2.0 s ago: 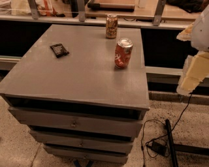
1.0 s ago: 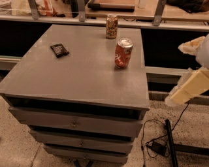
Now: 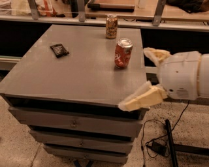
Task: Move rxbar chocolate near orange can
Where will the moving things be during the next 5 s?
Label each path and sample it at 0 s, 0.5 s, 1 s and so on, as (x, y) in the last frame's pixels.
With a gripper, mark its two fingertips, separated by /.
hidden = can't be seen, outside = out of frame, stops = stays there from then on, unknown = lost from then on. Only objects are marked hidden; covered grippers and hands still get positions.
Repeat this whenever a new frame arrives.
robot gripper: (120, 106)/(145, 50) (112, 103)/(139, 46) (93, 103)/(124, 51) (67, 100)/(103, 55) (44, 95)/(85, 54) (41, 87)/(84, 53) (45, 73)/(89, 50) (43, 67)/(86, 45) (39, 67)/(82, 44) (36, 64)/(78, 43) (37, 62)/(77, 43)

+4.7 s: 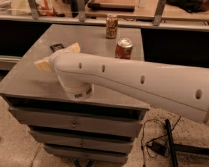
black rxbar chocolate bar: (59, 51) (59, 51) (59, 50) (59, 50) (59, 50) (60, 48) (60, 46) (61, 44) (63, 38) (66, 36) (67, 34)
robot gripper: (35, 64)/(77, 43) (38, 61)/(78, 43) (39, 59)/(77, 43) (40, 57)/(76, 43) (41, 55)/(76, 43) (45, 52)/(71, 43) (50, 48)/(66, 43) (53, 44)/(63, 41) (56, 38)/(65, 36) (60, 37)/(68, 34) (64, 35)/(72, 32)

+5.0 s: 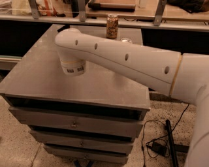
black rxbar chocolate bar: (67, 34) (70, 32) (73, 29) (76, 28) hidden hidden hidden (85, 41) stops
robot gripper: (64, 35)/(72, 32) (67, 31)/(74, 29) (70, 28)/(77, 26) (73, 26)/(80, 25) (75, 26)/(81, 25) (76, 26)/(83, 25) (66, 30)/(81, 27) (55, 35)/(81, 30) (50, 40)/(88, 33) (54, 40)/(89, 36) (58, 40)/(91, 38)

